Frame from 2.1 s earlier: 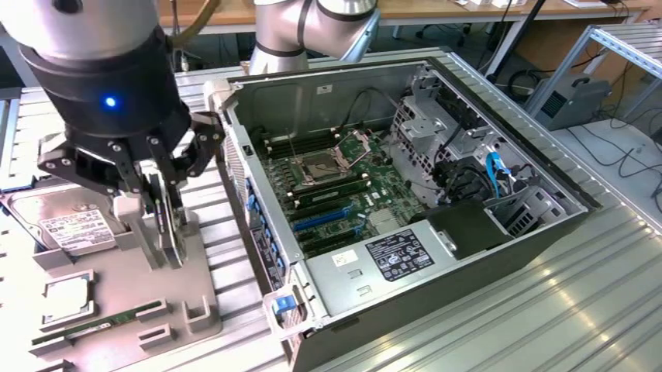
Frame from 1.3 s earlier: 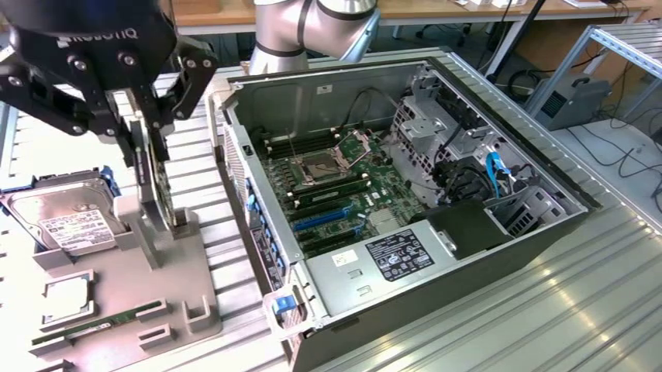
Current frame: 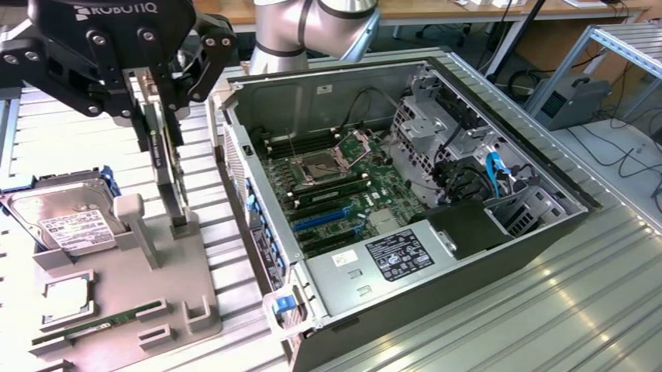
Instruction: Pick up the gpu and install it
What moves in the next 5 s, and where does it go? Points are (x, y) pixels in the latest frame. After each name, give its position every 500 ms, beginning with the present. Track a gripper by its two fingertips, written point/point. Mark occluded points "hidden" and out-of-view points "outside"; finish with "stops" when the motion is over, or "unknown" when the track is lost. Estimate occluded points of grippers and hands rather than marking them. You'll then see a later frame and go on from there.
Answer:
graphics card: (164, 155) (204, 147) (241, 139) (273, 133) (304, 127) (335, 120) (365, 113) (390, 107) (415, 100) (443, 93) (454, 89)
black two-finger gripper: (145, 150)/(178, 145) (186, 142)/(216, 137) (226, 135)/(253, 130) (257, 130)/(283, 124) (289, 124)/(313, 117) (323, 118)/(344, 111) (358, 112)/(375, 104) (385, 107)/(401, 100) (412, 102)/(426, 95) (440, 97)/(453, 89) (450, 93)/(463, 85)

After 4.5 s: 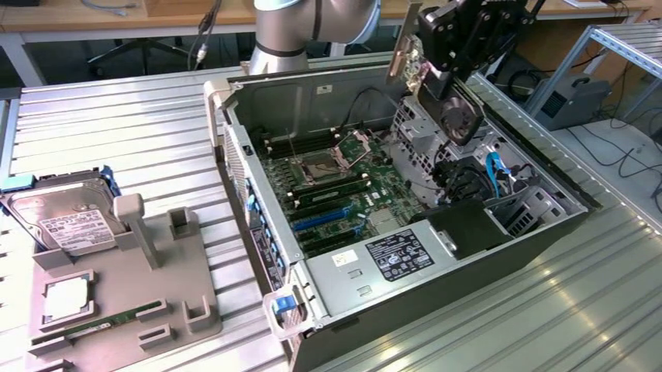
graphics card: (443, 93) (454, 89) (464, 85) (459, 81) (456, 81) (453, 84) (453, 84) (453, 84) (452, 83) (448, 81) (445, 81)
black two-finger gripper: (440, 97)/(453, 89) (450, 93)/(463, 85) (461, 89)/(474, 81) (455, 85)/(469, 78) (452, 85)/(465, 78) stops

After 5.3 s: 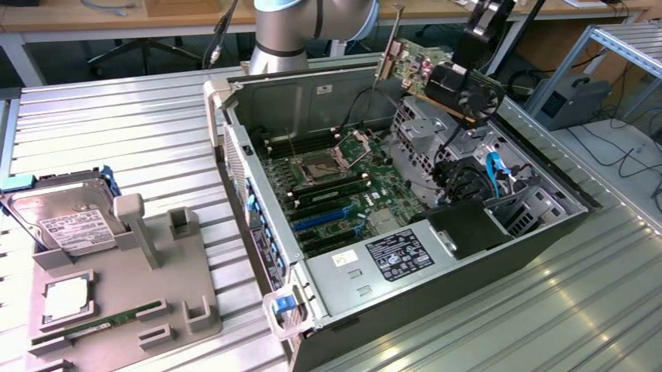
graphics card: (443, 81) (441, 82) (439, 83) (437, 84) (437, 84) (437, 84) (437, 86) (429, 93) (422, 98) (418, 101) (413, 107)
black two-finger gripper: (455, 88)/(460, 79) (457, 88)/(459, 78) (458, 87)/(458, 78) (460, 87)/(457, 78) (460, 87)/(456, 77) (460, 87)/(455, 78) (460, 89)/(453, 80) (453, 95)/(445, 86) (446, 101)/(439, 91) (441, 104)/(434, 95) (435, 110)/(428, 101)

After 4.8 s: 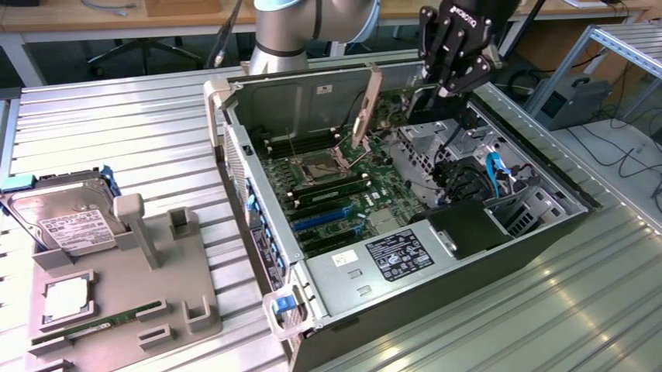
graphics card: (416, 103) (408, 113) (401, 123) (393, 134) (386, 144) (378, 149) (371, 155) (362, 160) (354, 165) (347, 169) (344, 171)
black two-finger gripper: (439, 106)/(431, 97) (430, 116)/(423, 107) (421, 127)/(414, 117) (412, 137)/(406, 127) (403, 147)/(397, 137) (396, 152)/(390, 143) (388, 158)/(383, 149) (380, 164)/(376, 154) (373, 169)/(368, 160) (365, 174)/(361, 165) (362, 176)/(358, 167)

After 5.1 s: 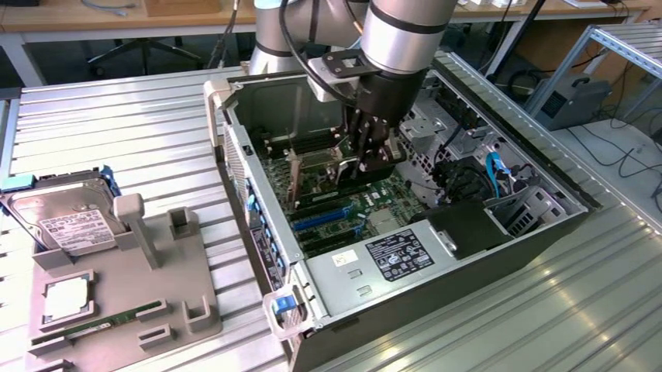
graphics card: (343, 172) (343, 173) (342, 175) (341, 178) (340, 181) (338, 183) (334, 188) (332, 192) (329, 197) stops
black two-finger gripper: (361, 177)/(357, 167) (360, 179)/(356, 170) (360, 181)/(356, 172) (358, 184)/(354, 174) (357, 186)/(353, 177) (355, 188)/(351, 179) (350, 194)/(346, 184) (348, 197)/(343, 188) (343, 202)/(339, 192) stops

